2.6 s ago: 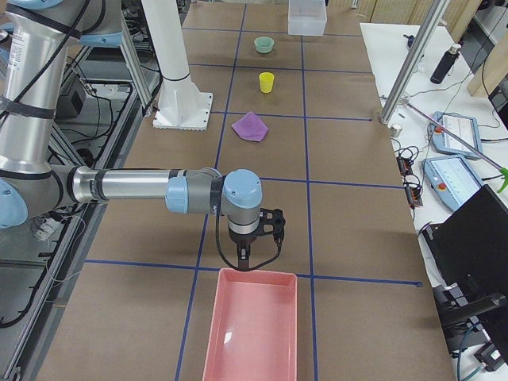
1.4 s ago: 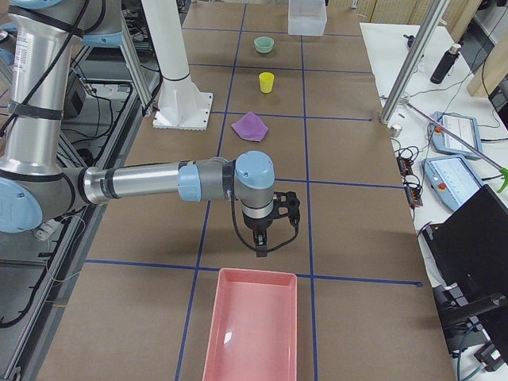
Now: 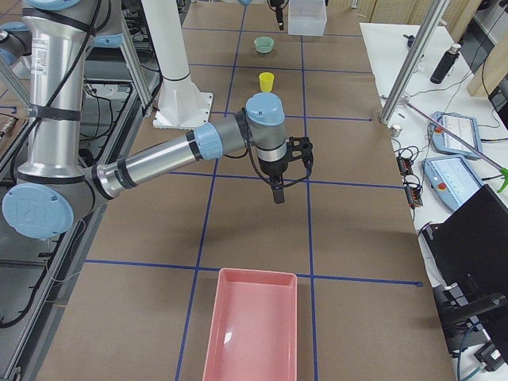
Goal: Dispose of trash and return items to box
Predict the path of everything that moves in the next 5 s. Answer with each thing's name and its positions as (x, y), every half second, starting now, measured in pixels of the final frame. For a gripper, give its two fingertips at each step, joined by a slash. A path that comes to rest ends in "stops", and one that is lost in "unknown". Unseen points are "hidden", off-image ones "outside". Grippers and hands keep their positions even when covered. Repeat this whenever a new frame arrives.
yellow cup: (267, 83) (267, 83) (267, 83) (267, 83) (267, 83) (272, 73) (280, 47) (289, 23) (297, 10) (302, 7) (302, 16)
robot's left gripper: (281, 29)/(281, 33) (278, 52)/(278, 57) (270, 67)/(269, 73) (265, 74)/(264, 79) (265, 78)/(265, 78) (272, 68)/(272, 68) (283, 40)/(282, 40) (293, 11)/(293, 11) outside (302, 6)/(302, 6) (301, 14)/(301, 14)

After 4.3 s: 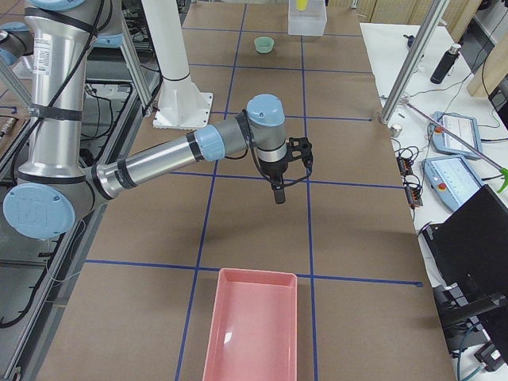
yellow cup: (302, 2) (302, 13) (302, 17) stops
light green bowl: (264, 44) (264, 44) (264, 44) (264, 44) (264, 44) (264, 44) (264, 44) (264, 44) (267, 39) (271, 29) hidden
robot's left gripper: (302, 1)/(302, 1) (302, 12)/(302, 12) (302, 14)/(302, 15) (308, 6)/(305, 12) (302, 4)/(299, 10) (286, 26)/(282, 31) (274, 36)/(270, 41) (268, 41)/(266, 43) (267, 42)/(267, 42) (270, 30)/(270, 30) (284, 11)/(284, 11)

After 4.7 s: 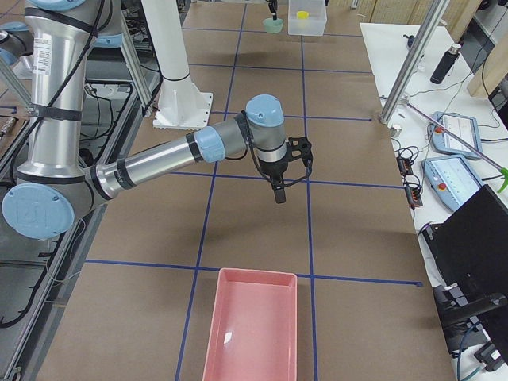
light green bowl: (273, 25) hidden hidden hidden (310, 3) (308, 8) (306, 11) stops
robot's left gripper: (274, 23)/(274, 23) (292, 2)/(291, 2) outside outside outside (304, 4)/(304, 4) (303, 1)/(305, 7) outside/(296, 7) outside/(275, 5) outside outside
robot's right gripper: (276, 179)/(281, 202) (276, 179)/(281, 202) (276, 179)/(281, 202) (276, 179)/(281, 202) (277, 178)/(282, 201) (277, 178)/(283, 201) (278, 177)/(283, 200) (278, 177)/(283, 199) (278, 175)/(284, 198) (285, 157)/(288, 178) (285, 125)/(284, 142)

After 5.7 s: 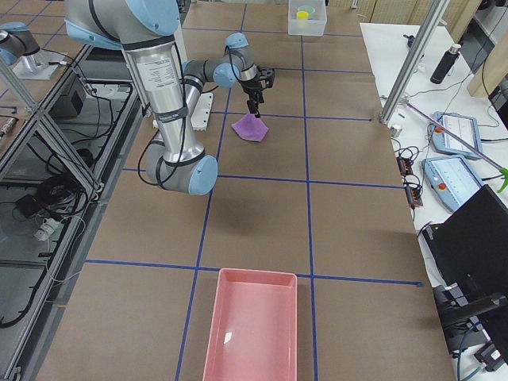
purple cloth: (250, 127) (250, 127) (253, 127) (263, 126) (273, 125) (279, 181) (285, 236) (282, 276) (267, 293) (254, 308) (257, 310)
robot's right gripper: (258, 105)/(255, 118) (251, 110)/(249, 121) (251, 116)/(250, 118) (256, 112)/(256, 112) (280, 114)/(280, 115) (299, 144)/(299, 145) (301, 205)/(302, 206) (281, 276)/(281, 277) (254, 298)/(255, 299) (257, 297)/(257, 298) (270, 274)/(271, 285)

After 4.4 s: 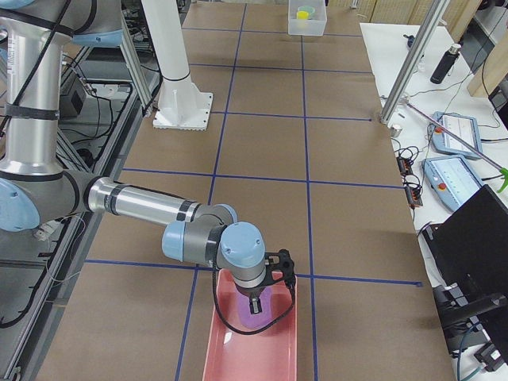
robot's right gripper: (256, 297)/(257, 298) (268, 279)/(269, 288) (273, 239)/(275, 267) (260, 246)/(260, 275) stops

